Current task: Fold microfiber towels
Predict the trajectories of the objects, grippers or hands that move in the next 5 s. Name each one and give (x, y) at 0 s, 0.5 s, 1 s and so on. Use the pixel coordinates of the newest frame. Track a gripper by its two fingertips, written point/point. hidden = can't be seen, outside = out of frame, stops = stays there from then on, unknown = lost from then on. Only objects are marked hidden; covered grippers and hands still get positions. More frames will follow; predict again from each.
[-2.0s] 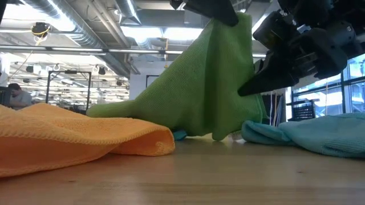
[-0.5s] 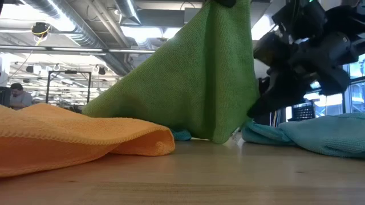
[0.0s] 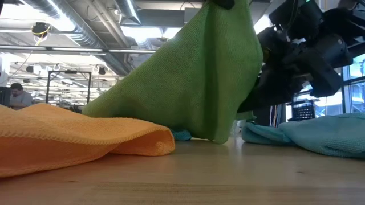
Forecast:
green microfiber towel: (194, 81) (182, 77) (192, 68) (201, 64) (200, 65) (200, 66) (200, 75) (201, 86) (195, 95) (187, 104) (179, 112)
robot's left gripper: (232, 4)/(232, 4) (215, 2)/(215, 2) (205, 4)/(205, 4) (210, 6)/(210, 6) (191, 8)/(191, 8) (177, 15)/(177, 15) (175, 12)/(175, 12) (158, 30)/(158, 30) (138, 61)/(138, 61) (127, 63)/(127, 63) (126, 64)/(126, 64)
robot's right gripper: (237, 109)/(235, 109) (240, 86)/(240, 86) (246, 33)/(245, 33) (246, 3)/(246, 3) (247, 9)/(247, 9) (238, 18)/(238, 18) (238, 23)/(238, 23) (260, 54)/(260, 54) (290, 79)/(290, 79) (283, 73)/(270, 77) (215, 44)/(205, 51)

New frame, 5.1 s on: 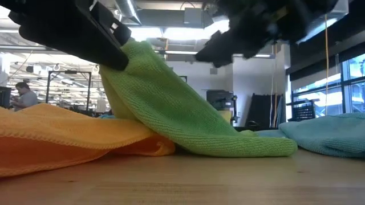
green microfiber towel: (178, 114) (178, 114) (178, 114) (178, 114) (178, 114) (174, 115) (190, 108) (186, 109) (181, 111) (177, 112) (175, 112)
robot's left gripper: (126, 67)/(126, 67) (125, 67)/(125, 67) (123, 66)/(123, 66) (124, 67)/(124, 67) (123, 67)/(123, 67) (107, 74)/(107, 74) (106, 75)/(106, 75) (102, 76)/(102, 76) (105, 82)/(88, 76) (139, 21)/(121, 0) (202, 39)/(204, 15)
robot's right gripper: (204, 51)/(195, 58) (160, 100)/(153, 101) (159, 112)/(150, 111) (156, 121)/(150, 120) (168, 126)/(168, 126) (225, 103)/(225, 103) (358, 88)/(358, 88) outside (249, 57)/(249, 57) (233, 67)/(233, 67) (223, 60)/(223, 60)

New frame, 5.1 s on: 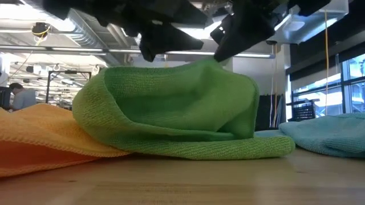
green microfiber towel: (175, 112) (173, 111) (174, 111) (178, 116) (180, 116) stops
robot's left gripper: (204, 44)/(207, 22) (198, 66)/(204, 47) (199, 66)/(204, 50) (203, 66)/(203, 64) stops
robot's right gripper: (217, 59)/(217, 59) (207, 56)/(207, 56) (199, 44)/(199, 44) (201, 46)/(201, 46) (245, 33)/(235, 40) (287, 88)/(274, 94) (266, 110)/(259, 114) (265, 122)/(257, 127) (263, 125)/(255, 130) (256, 139)/(249, 142) (256, 141)/(253, 142)

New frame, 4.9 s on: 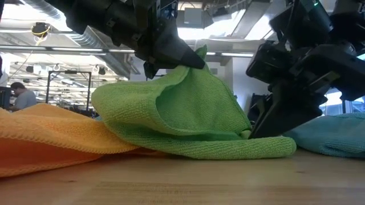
green microfiber towel: (182, 116) (183, 116) (194, 114) (206, 118) (205, 136) (205, 137) (205, 132) (206, 128) (206, 128) (204, 134) (204, 134)
robot's left gripper: (204, 66)/(204, 66) (204, 66)/(204, 66) (204, 66)/(204, 66) (204, 65)/(204, 65) (205, 56)/(205, 56) (207, 48)/(207, 48) (211, 35)/(211, 35) (213, 27)/(213, 27) (215, 19)/(215, 13) outside (112, 49)/(85, 36)
robot's right gripper: (256, 140)/(251, 142) (252, 135)/(252, 135) (303, 102)/(303, 102) outside outside (221, 55)/(216, 63) (209, 39)/(204, 52) (208, 41)/(204, 48) (207, 42)/(207, 43) (207, 47)/(207, 48) (209, 47)/(209, 48)

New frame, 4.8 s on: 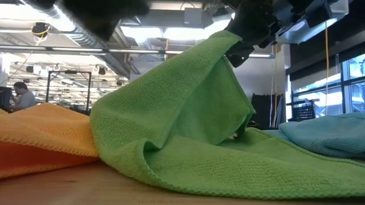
green microfiber towel: (204, 134) (204, 134) (209, 135) (213, 135) (220, 136) (222, 136) (224, 137) (214, 130) (214, 125) (219, 125) (225, 125)
orange microfiber towel: (68, 140) (68, 140) (67, 142) (66, 144) (65, 146) (66, 147) (66, 139) (63, 122) (60, 120) (62, 131) (64, 143)
robot's left gripper: (143, 8)/outside (111, 80)/(88, 83) (133, 81)/(113, 86) (134, 127)/(116, 141) (126, 144)/(109, 157) (122, 151)/(120, 152) (135, 114)/(135, 114) (116, 68)/(116, 68) (105, 66)/(105, 66) (120, 52)/(100, 53) (118, 34)/(89, 26)
robot's right gripper: (209, 48)/(208, 48) (210, 49)/(210, 50) (211, 50)/(211, 51) (211, 50)/(211, 51) (212, 51)/(211, 52) (212, 51)/(211, 52) (215, 52)/(215, 53) (241, 58)/(240, 59) (304, 53)/(302, 54) (272, 57)/(271, 58) (349, 22)/(346, 24)

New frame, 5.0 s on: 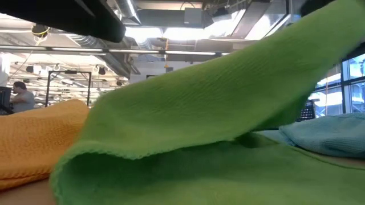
green microfiber towel: (225, 125) (231, 141) (211, 159) (211, 159) (211, 159) (213, 159) (223, 154) (233, 133) (230, 102) (227, 72) (225, 54)
robot's left gripper: (118, 34)/(89, 26) (123, 38)/(97, 31) (154, 64)/(144, 62) (73, 48)/outside (98, 143)/(28, 169) (104, 186)/outside outside (143, 40)/(143, 40) outside outside outside
robot's right gripper: (349, 22)/(346, 24) (362, 58)/(351, 63) outside outside/(307, 77) outside/(300, 80) outside/(301, 82) (357, 44)/(293, 76) outside outside outside outside

